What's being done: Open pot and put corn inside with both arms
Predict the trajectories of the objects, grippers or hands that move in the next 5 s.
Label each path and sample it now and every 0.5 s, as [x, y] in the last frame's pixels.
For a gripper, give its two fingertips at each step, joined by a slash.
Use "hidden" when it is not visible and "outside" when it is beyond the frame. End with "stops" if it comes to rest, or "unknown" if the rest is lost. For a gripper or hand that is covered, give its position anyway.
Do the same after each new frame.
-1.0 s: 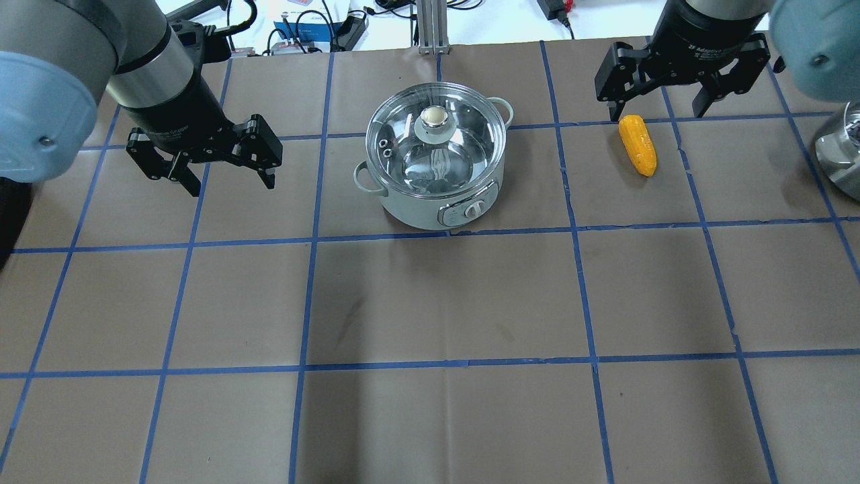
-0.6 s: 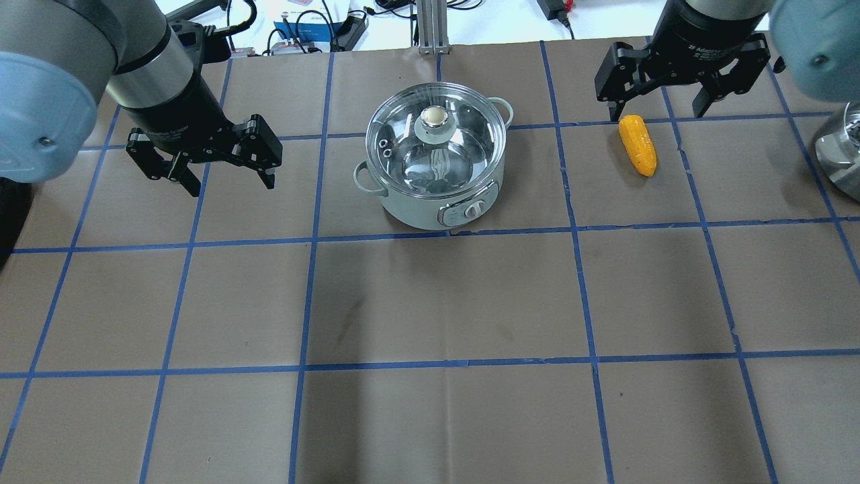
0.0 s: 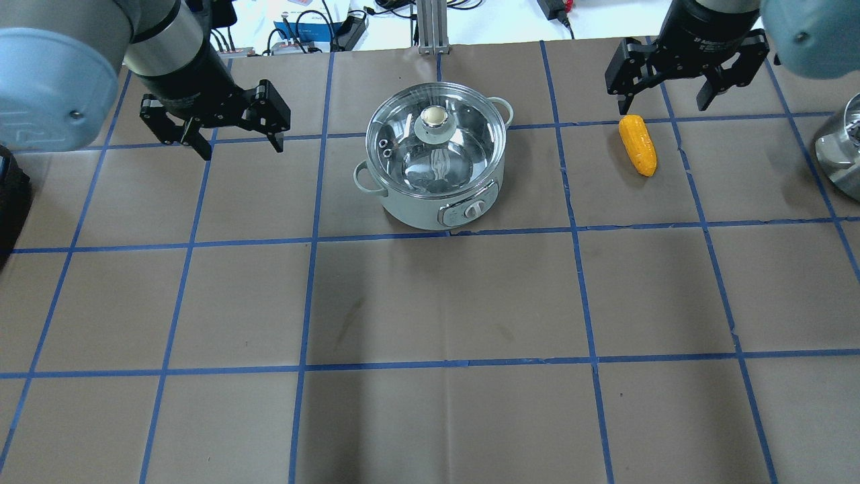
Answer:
glass pot lid: [435, 138] [435, 138] [435, 138] [435, 138] [435, 138] [417, 133] [348, 111] [278, 103] [233, 151] [255, 176] [265, 188]
yellow corn cob: [637, 145] [637, 145] [637, 145] [642, 140] [658, 125] [658, 108] [599, 106] [531, 108] [452, 131] [444, 151] [441, 160]
robot's left gripper: [213, 156]/[279, 148] [318, 109]/[377, 102] [384, 117]/[439, 110] [406, 127]/[458, 120] [413, 127]/[464, 119] [420, 126]/[457, 120] [390, 90]/[419, 86] [251, 84]/[278, 81] [209, 143]/[233, 141] [232, 164]/[255, 162] [226, 163]/[266, 159]
robot's right gripper: [624, 108]/[696, 105] [645, 106]/[699, 100] [625, 133]/[665, 127] [621, 146]/[644, 143] [640, 123]/[659, 120] [641, 100]/[664, 99] [590, 89]/[613, 89] [511, 100]/[533, 102] [430, 132]/[451, 134] [430, 157]/[450, 158] [431, 158]/[453, 159]

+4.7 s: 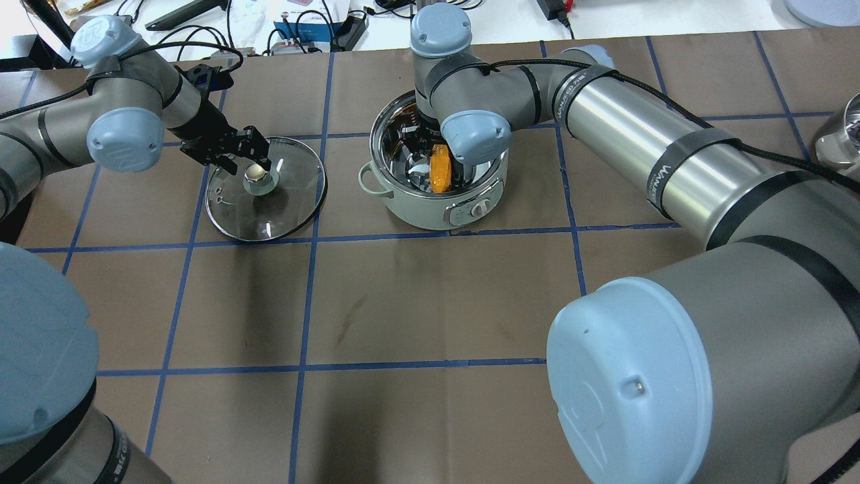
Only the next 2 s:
robot's left gripper: [237, 169]/[266, 166] [212, 154]/[258, 153] [191, 140]/[250, 145] [183, 149]/[246, 154] [181, 149]/[244, 154]
robot's right gripper: [432, 161]/[451, 162] [427, 143]/[464, 145] [484, 98]/[545, 103] [574, 125]/[646, 132] [582, 139]/[657, 147]

